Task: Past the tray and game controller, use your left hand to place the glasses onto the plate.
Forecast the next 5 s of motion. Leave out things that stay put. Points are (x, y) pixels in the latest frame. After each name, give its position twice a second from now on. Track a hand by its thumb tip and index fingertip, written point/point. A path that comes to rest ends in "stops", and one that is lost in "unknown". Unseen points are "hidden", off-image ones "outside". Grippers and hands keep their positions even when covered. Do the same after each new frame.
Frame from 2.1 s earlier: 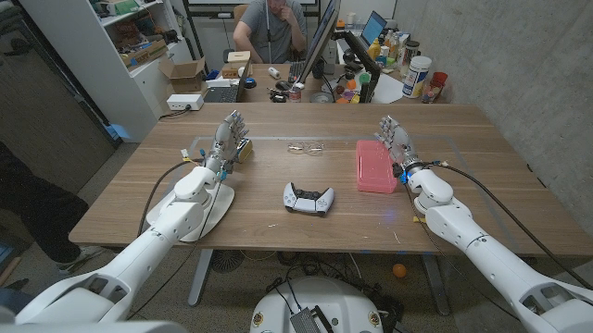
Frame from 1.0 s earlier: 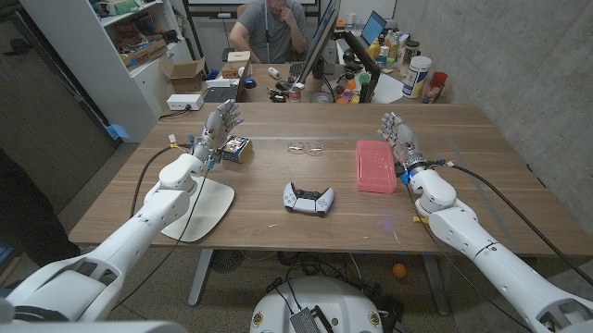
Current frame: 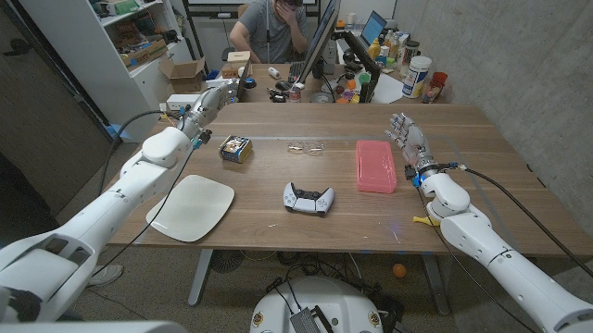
left robot hand: (238, 99)/(237, 81) (237, 89)/(241, 71) (246, 83)/(252, 65) (260, 80)/(267, 62) (274, 77)/(281, 59) (283, 78)/(295, 59) (291, 82)/(306, 64) (296, 87)/(310, 68) (298, 90)/(312, 70) (298, 92)/(315, 73) (299, 98)/(317, 80)
right robot hand: (385, 131)/(394, 115) (387, 133)/(396, 115) (389, 133)/(398, 116) (391, 133)/(400, 116) (393, 133)/(402, 116) (396, 134)/(406, 117) (398, 136)/(409, 119) (401, 139)/(411, 121) stops

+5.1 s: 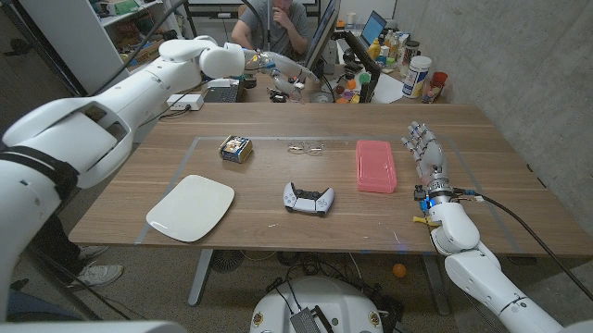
left robot hand: (299, 100)/(318, 81) (301, 110)/(318, 91) (300, 117)/(318, 97) (302, 124)/(318, 104) (302, 130)/(317, 110) (301, 136)/(316, 117) (300, 141)/(315, 122) (298, 144)/(312, 125) (297, 147)/(310, 128) (300, 147)/(312, 127) (303, 146)/(314, 126)

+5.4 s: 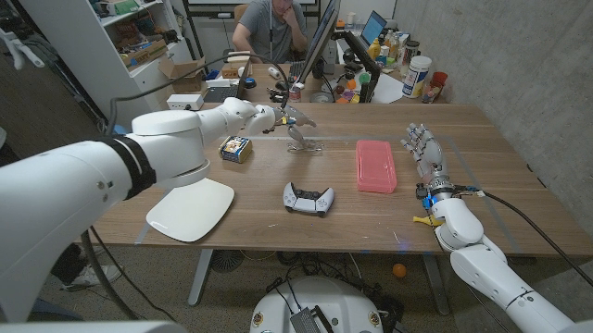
clear-framed glasses: (306, 148) (305, 148) (305, 147) (304, 146) (304, 144) (304, 141) (304, 138) (305, 135) (304, 134) (299, 134) (291, 135)
left robot hand: (305, 146)/(316, 126) (308, 148)/(320, 130) (308, 148)/(317, 142) (307, 147)/(313, 143) (307, 144)/(313, 141) (307, 142)/(313, 138) (308, 139)/(313, 135) (308, 137)/(312, 132) (307, 136)/(310, 131) (302, 136)/(306, 131) (295, 136)/(299, 132)
right robot hand: (401, 142)/(411, 124) (402, 141)/(412, 124) (403, 141)/(413, 124) (402, 141)/(412, 123) (402, 141)/(412, 123) (401, 141)/(412, 124) (401, 141)/(411, 124) (401, 142)/(411, 125) (400, 146)/(410, 129) (399, 150)/(409, 133) (397, 153)/(406, 136)

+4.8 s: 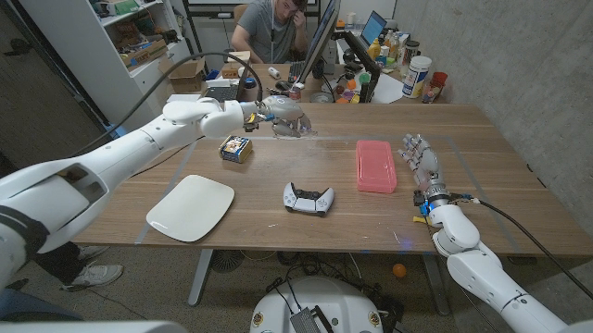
clear-framed glasses: (296, 134) (285, 136) (273, 138) (261, 141) (248, 145) (236, 152) (222, 159) (210, 168) (202, 177) (196, 185) (194, 191)
left robot hand: (299, 136)/(303, 131) (288, 138)/(292, 133) (276, 141)/(280, 135) (265, 143)/(269, 137) (253, 148)/(256, 141) (241, 154)/(244, 146) (228, 159)/(231, 152) (217, 167)/(219, 160) (208, 176)/(210, 168) (203, 185)/(206, 177) (200, 191)/(204, 183)
right robot hand: (398, 152)/(408, 135) (394, 154)/(403, 137) (388, 154)/(396, 137) (382, 151)/(388, 134) (374, 148)/(381, 131) (369, 143)/(374, 127) (367, 139)/(372, 123) (364, 136)/(370, 120) (362, 133)/(367, 117) stops

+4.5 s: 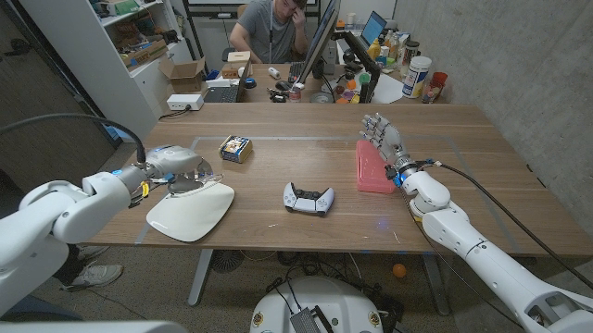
clear-framed glasses: (196, 185) (194, 191) (193, 197) (192, 200) (192, 202) (192, 203) (194, 207) (196, 211) stops
left robot hand: (203, 185)/(206, 177) (200, 191)/(204, 183) (197, 197)/(202, 190) (196, 200)/(201, 193) (196, 202)/(202, 194) (197, 203)/(202, 195) (202, 203)/(205, 193) (207, 204)/(207, 191) (210, 200)/(208, 187) (215, 192)/(209, 178) (222, 179)/(209, 164)

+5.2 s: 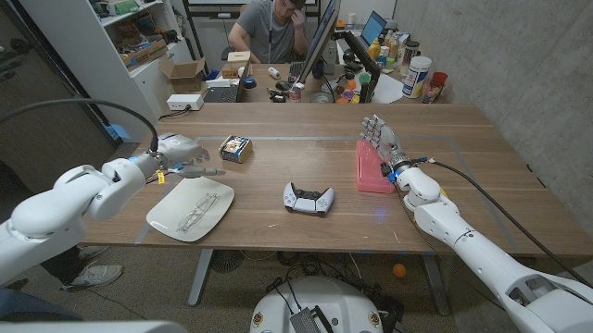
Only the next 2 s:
left robot hand: (224, 172)/(209, 158) (224, 159)/(208, 146) (220, 138)/(203, 130) (212, 122)/(197, 116) (206, 107)/(193, 104)

